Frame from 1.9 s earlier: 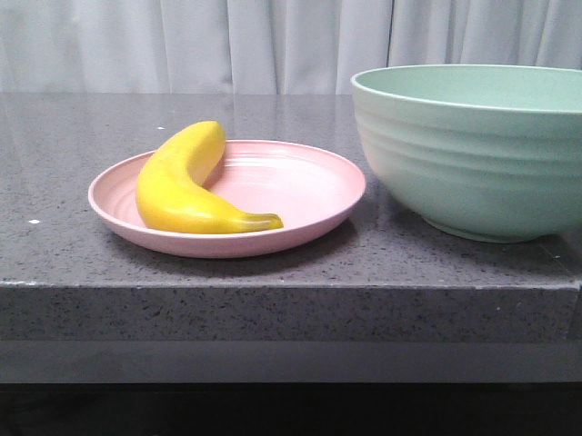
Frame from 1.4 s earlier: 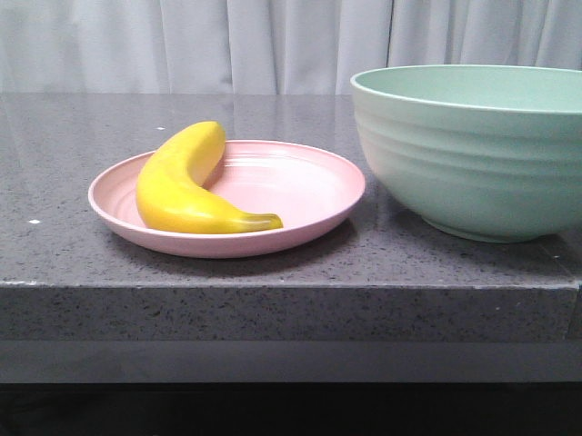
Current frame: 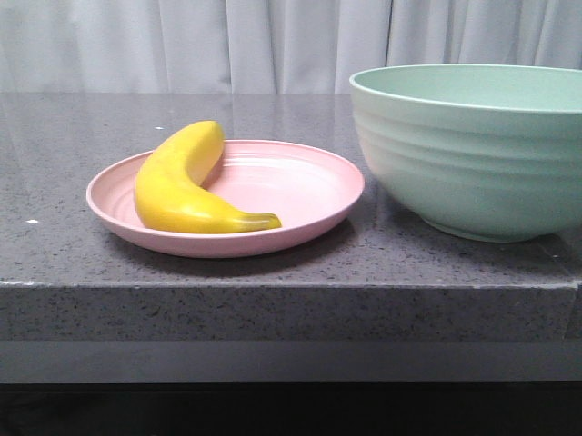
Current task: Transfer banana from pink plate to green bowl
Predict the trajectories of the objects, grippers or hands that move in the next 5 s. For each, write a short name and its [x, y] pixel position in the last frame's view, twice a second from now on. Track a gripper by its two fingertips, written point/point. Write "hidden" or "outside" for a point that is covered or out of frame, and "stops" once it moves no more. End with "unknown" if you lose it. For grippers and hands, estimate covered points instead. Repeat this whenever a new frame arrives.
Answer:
yellow banana: [188, 184] [188, 184] [188, 184] [188, 184] [188, 190] [200, 147] [250, 45] [271, 4] [294, 13] [342, 40] [400, 76]
pink plate: [227, 197] [227, 197] [227, 197] [227, 197] [228, 200] [225, 212] stops
robot's left gripper: outside outside outside [103, 148]/[170, 149] [141, 195]/[195, 197] [181, 148]/[212, 147] outside outside outside outside outside

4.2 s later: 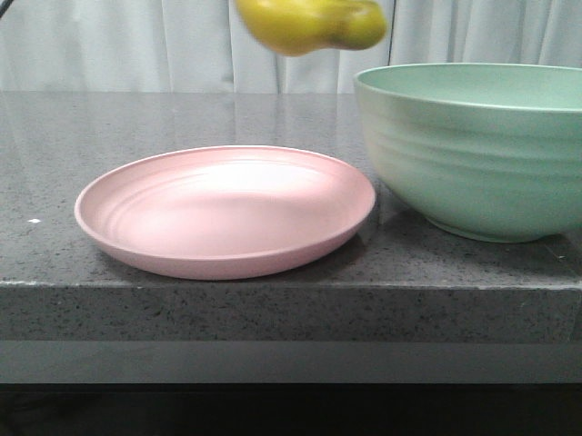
yellow banana: [307, 18] [366, 55] [424, 92] [459, 114] stops

